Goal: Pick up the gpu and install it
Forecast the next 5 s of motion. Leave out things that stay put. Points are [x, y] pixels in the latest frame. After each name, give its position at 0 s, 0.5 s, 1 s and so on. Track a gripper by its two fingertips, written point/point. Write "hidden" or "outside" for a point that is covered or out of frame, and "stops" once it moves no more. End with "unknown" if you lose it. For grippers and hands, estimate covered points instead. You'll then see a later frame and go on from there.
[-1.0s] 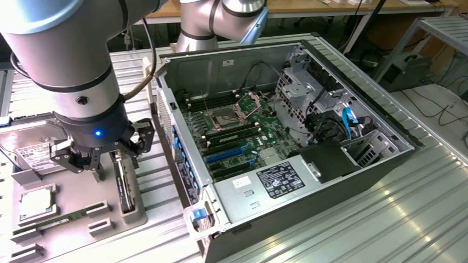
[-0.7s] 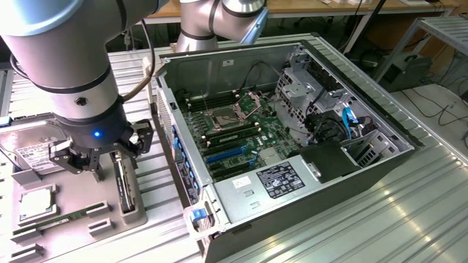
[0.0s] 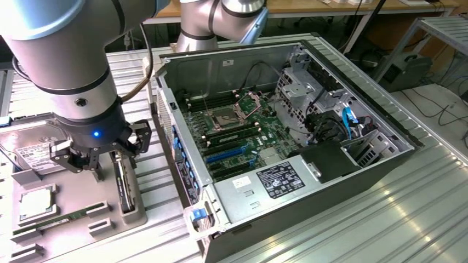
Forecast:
gripper: [133, 165]/[103, 174] [133, 168]/[105, 177] [134, 169]/[105, 179] [135, 171]/[106, 180] [135, 172]/[107, 181] [135, 172]/[107, 181] [135, 172]/[108, 181] [133, 174]/[111, 181] [131, 174]/[113, 180] [129, 175]/[115, 180] [127, 176]/[117, 179]

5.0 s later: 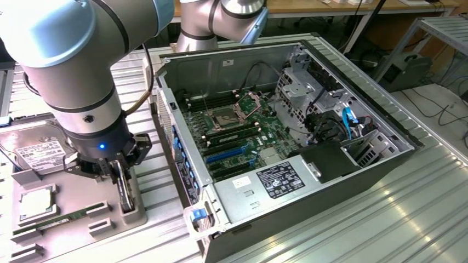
slim graphics card: [123, 182] [123, 182] [123, 182] [123, 181] [122, 179] [120, 176] [119, 172] [117, 169] [116, 165] [114, 161] [113, 158]
gripper: [127, 176]/[117, 179] [127, 176]/[117, 179] [127, 176]/[117, 179] [127, 176]/[117, 179] [125, 171]/[115, 174] [124, 168]/[114, 171] [123, 164]/[113, 168] [122, 161]/[111, 164] [120, 158]/[110, 161] [119, 154]/[108, 157] [118, 150]/[106, 154]

